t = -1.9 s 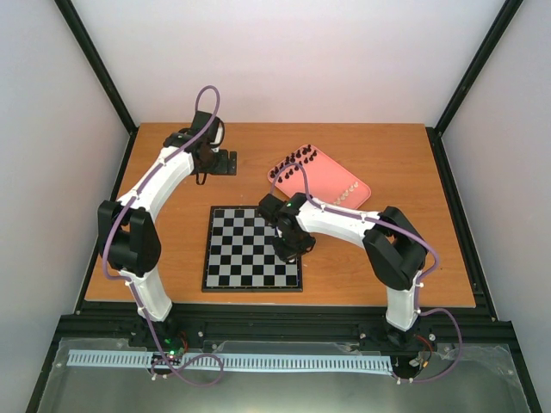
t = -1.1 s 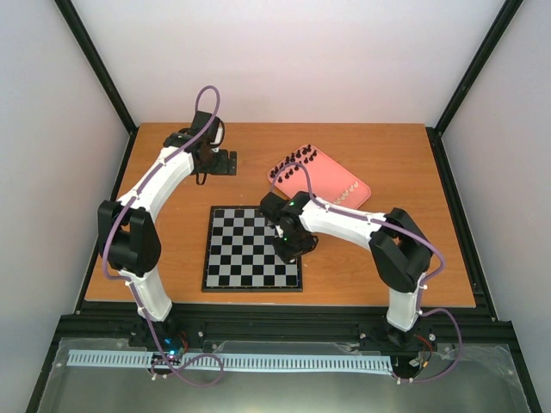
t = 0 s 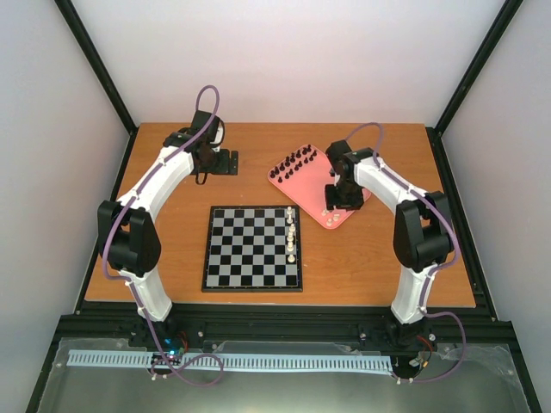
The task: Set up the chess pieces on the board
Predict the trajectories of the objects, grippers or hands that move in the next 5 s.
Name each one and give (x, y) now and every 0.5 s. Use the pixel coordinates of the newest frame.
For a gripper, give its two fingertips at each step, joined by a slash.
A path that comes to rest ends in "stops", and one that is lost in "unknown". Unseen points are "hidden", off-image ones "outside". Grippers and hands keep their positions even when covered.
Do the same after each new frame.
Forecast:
white chess knight: (337, 217) (337, 217) (337, 217) (337, 217) (337, 216) (338, 212) hidden hidden hidden (291, 268) (292, 270)
robot's right gripper: (330, 210)/(347, 209) (331, 213)/(346, 214) (331, 214)/(344, 215) (332, 215)/(342, 217) (334, 217)/(340, 217) (337, 209)/(341, 209) (328, 208)/(332, 208) (298, 264)/(302, 263) (292, 265)/(295, 265) stops

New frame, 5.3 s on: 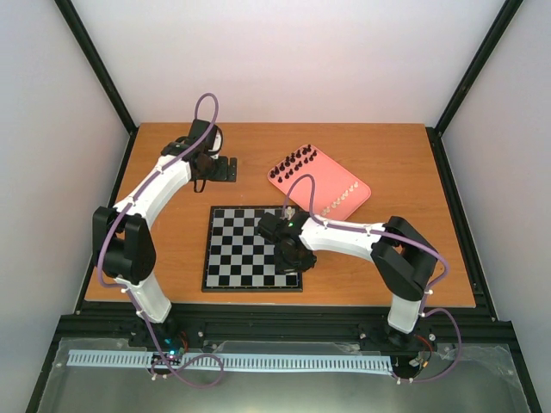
robot's left gripper: (206, 172)/(235, 173) (206, 173)/(235, 174) (206, 173)/(235, 175) (206, 157)/(236, 157) (206, 163)/(236, 163) (206, 163)/(236, 163) stops
robot's right gripper: (290, 269)/(294, 269) (285, 269)/(297, 267) (284, 248)/(300, 246) (329, 209)/(342, 210) (324, 211)/(336, 212) (325, 217)/(337, 218) (324, 219)/(336, 219) (326, 222)/(335, 222) (329, 222)/(333, 222) (332, 215)/(333, 215) (311, 247)/(312, 247)

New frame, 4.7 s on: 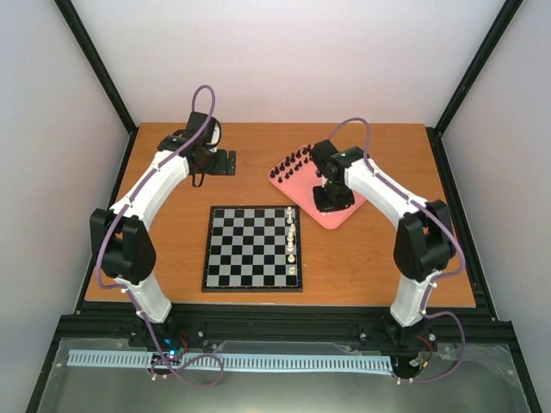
robot's right gripper: (328, 210)/(329, 210) (308, 267)/(310, 267) (295, 283)/(296, 282) (290, 279)/(291, 279) (289, 278)/(290, 278) (290, 279)/(291, 279) (287, 281)/(296, 277) (280, 276)/(295, 268) (307, 205)/(327, 202) (339, 177)/(352, 179) (349, 169)/(362, 172)

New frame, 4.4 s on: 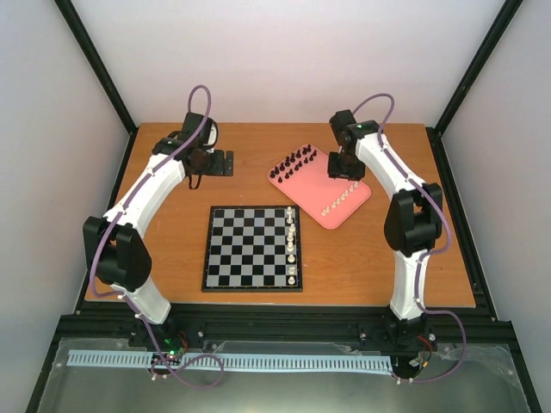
white chess pawn: (356, 184) (356, 184) (356, 184) (356, 184) (356, 184) (355, 181) (349, 169) (317, 186) (285, 204) (281, 207) (280, 209)
robot's right gripper: (335, 177)/(349, 179) (346, 166)/(359, 169) (351, 182)/(362, 184) (351, 183)/(360, 185) (353, 181)/(357, 182) (355, 181)/(355, 181) (352, 159)/(352, 159) (289, 180)/(289, 180) (281, 204)/(281, 204) (276, 207)/(276, 207) (276, 208)/(276, 208)

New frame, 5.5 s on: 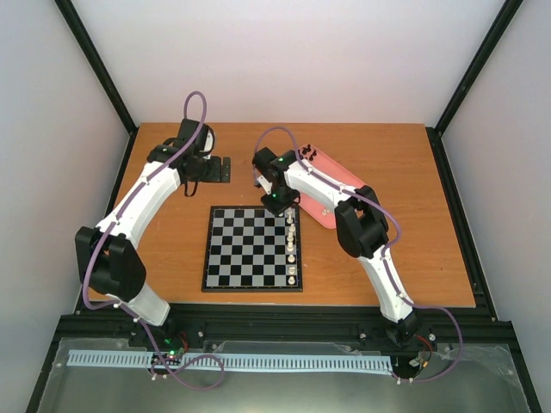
robot's right gripper: (279, 211)/(279, 211) (279, 211)/(279, 211) (279, 211)/(279, 211) (278, 210)/(278, 210) (275, 212)/(279, 209) (269, 199)/(279, 192) (335, 169)/(347, 168) (345, 178)/(356, 180) (347, 186)/(357, 188) (349, 188)/(353, 188) (352, 184)/(352, 184)

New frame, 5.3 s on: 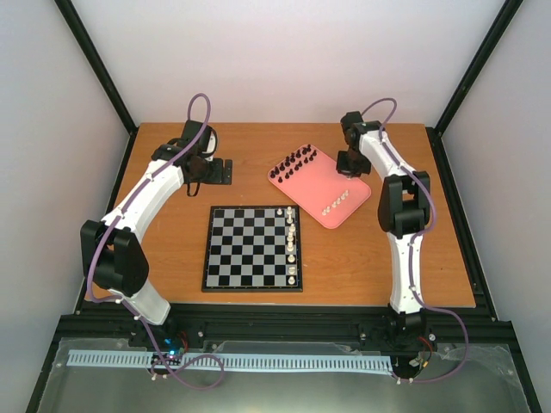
white chess pawn: (349, 177) hidden hidden hidden hidden hidden hidden hidden hidden (279, 221) (279, 221)
robot's right gripper: (349, 177)/(349, 177) (277, 187)/(277, 187) (282, 222)/(282, 222) (277, 218)/(277, 218) (276, 221)/(276, 221) (277, 220)/(277, 220) (278, 220)/(278, 220) (277, 221)/(280, 219) (269, 214)/(277, 210) (303, 169)/(313, 167) (341, 183)/(351, 184)

